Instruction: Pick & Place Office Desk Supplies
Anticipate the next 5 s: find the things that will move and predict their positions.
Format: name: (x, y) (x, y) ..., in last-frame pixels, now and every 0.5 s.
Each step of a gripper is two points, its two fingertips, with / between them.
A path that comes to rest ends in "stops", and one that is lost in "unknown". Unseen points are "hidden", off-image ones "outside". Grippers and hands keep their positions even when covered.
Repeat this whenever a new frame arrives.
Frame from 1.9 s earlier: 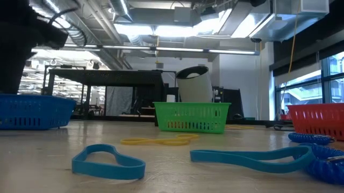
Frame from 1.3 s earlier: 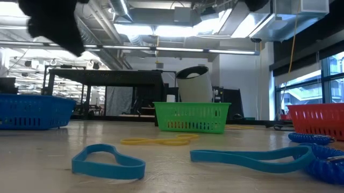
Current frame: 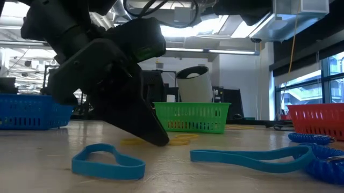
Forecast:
yellow rubber band: (160, 140) (156, 140) (171, 89) hidden hidden (119, 49) (61, 85) hidden hidden hidden hidden
robot's left gripper: (153, 152)/(150, 161) (143, 162)/(142, 163) (166, 59)/(166, 59) outside outside (107, 16)/(108, 16) (29, 70)/(29, 70) outside (15, 95)/(15, 96) (16, 94)/(19, 96) (67, 51)/(70, 47)
robot's right gripper: outside/(216, 11) outside/(217, 12) outside/(219, 18) outside/(219, 18) outside/(219, 17) outside/(219, 17) outside/(219, 17) outside/(219, 17) outside/(219, 17) outside/(219, 17) outside/(233, 28)

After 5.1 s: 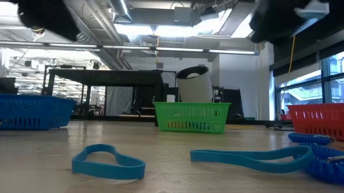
teal rubber band: (254, 159) (249, 154) (245, 148) (253, 171) stops
blue coil keychain: (329, 164) (314, 158) (300, 152) (293, 166) (293, 166) (286, 162) (260, 128) (208, 44) hidden hidden (185, 78)
robot's left gripper: (78, 40)/(80, 33) (93, 23)/(92, 11) (93, 23)/(92, 11) (93, 23)/(92, 11) (93, 23)/(92, 11) (93, 23)/(92, 11) (93, 23)/(91, 11) (93, 23)/(92, 12) (97, 22)/(97, 12) (98, 22)/(98, 12) (100, 20)/(100, 11)
robot's right gripper: (278, 6)/(255, 39) outside/(293, 130) (327, 176)/(274, 162) (298, 171)/(288, 168) (285, 109)/(272, 114) (256, 170)/(238, 165) (240, 168)/(238, 167) (200, 55)/(200, 56) outside (184, 6)/(185, 7) (184, 82)/(186, 82)

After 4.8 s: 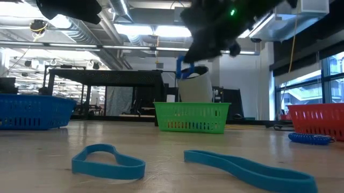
blue coil keychain: (185, 68) (185, 94) (177, 113) stops
blue coil keychain: (311, 139) (311, 139) (311, 139) (311, 139) (311, 139) (312, 138) (317, 138) (317, 138) (315, 138) (312, 138) (302, 138)
robot's right gripper: (185, 62)/(186, 63) (184, 89)/(185, 88) (178, 91)/(186, 92) (209, 55)/(211, 65) (288, 101)/(286, 107) (294, 137)/(297, 136) (311, 140)/(312, 137) (308, 124)/(309, 121) (314, 142)/(314, 136) (313, 148)/(306, 141) (311, 148)/(302, 141)

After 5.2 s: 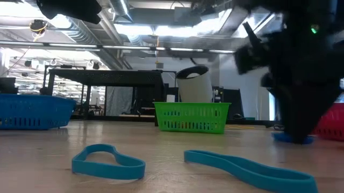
blue coil keychain: (293, 138) (276, 138) (276, 138) (275, 138) (260, 125) (225, 87) (170, 10) (174, 52) (194, 97) (190, 110) (191, 113)
robot's left gripper: (100, 20)/(100, 11) (100, 20)/(100, 11) (100, 20)/(100, 11) (100, 21)/(100, 11) (100, 20)/(100, 11) (100, 20)/(100, 11) (100, 20)/(100, 11) (99, 37)/(99, 31) (103, 46)/(104, 42) (108, 42)/(110, 37) (114, 40)/(114, 30)
robot's right gripper: (296, 141)/(288, 136) (273, 131)/(267, 128) (269, 130)/(267, 127) (269, 148)/(267, 142) (267, 146)/(267, 146) (217, 73)/(217, 73) outside (171, 43)/(172, 43) (190, 90)/(191, 90) (188, 90)/(194, 92) (184, 71)/(193, 76)

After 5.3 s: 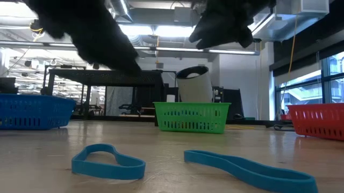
teal rubber band: (108, 162) (107, 163) (105, 163) (114, 114) (134, 15) hidden hidden (60, 72) hidden hidden hidden
robot's left gripper: (139, 72)/(135, 60) (131, 154)/(100, 161) (103, 173)/(91, 179) (123, 136)/(123, 136) outside outside (111, 22)/(111, 22) (34, 65)/(34, 65) (27, 69)/(27, 69) (6, 90)/(6, 90) (6, 87)/(8, 90)
robot's right gripper: (191, 41)/(197, 48) (194, 38)/(199, 44) (196, 41)/(201, 47) (196, 42)/(202, 47) (196, 41)/(201, 47) (191, 9)/(194, 21) outside/(198, 12) stops

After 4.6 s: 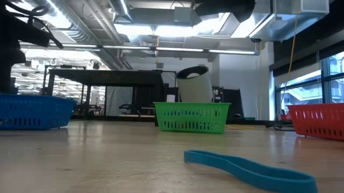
robot's left gripper: (6, 90)/(6, 91) (10, 81)/(12, 85) (77, 44)/(80, 40) (107, 12)/outside (129, 43)/(128, 36) (124, 49)/(122, 40) (119, 48)/(114, 40) (120, 49)/(117, 41) (121, 49)/(117, 41) (121, 49)/(117, 41) (141, 24)/(138, 14)
robot's right gripper: (196, 0)/(197, 12) (196, 0)/(197, 12) (196, 0)/(197, 12) (195, 2)/(196, 13) outside/(194, 11) (262, 21)/(255, 41) outside outside outside outside (280, 72)/(278, 72)

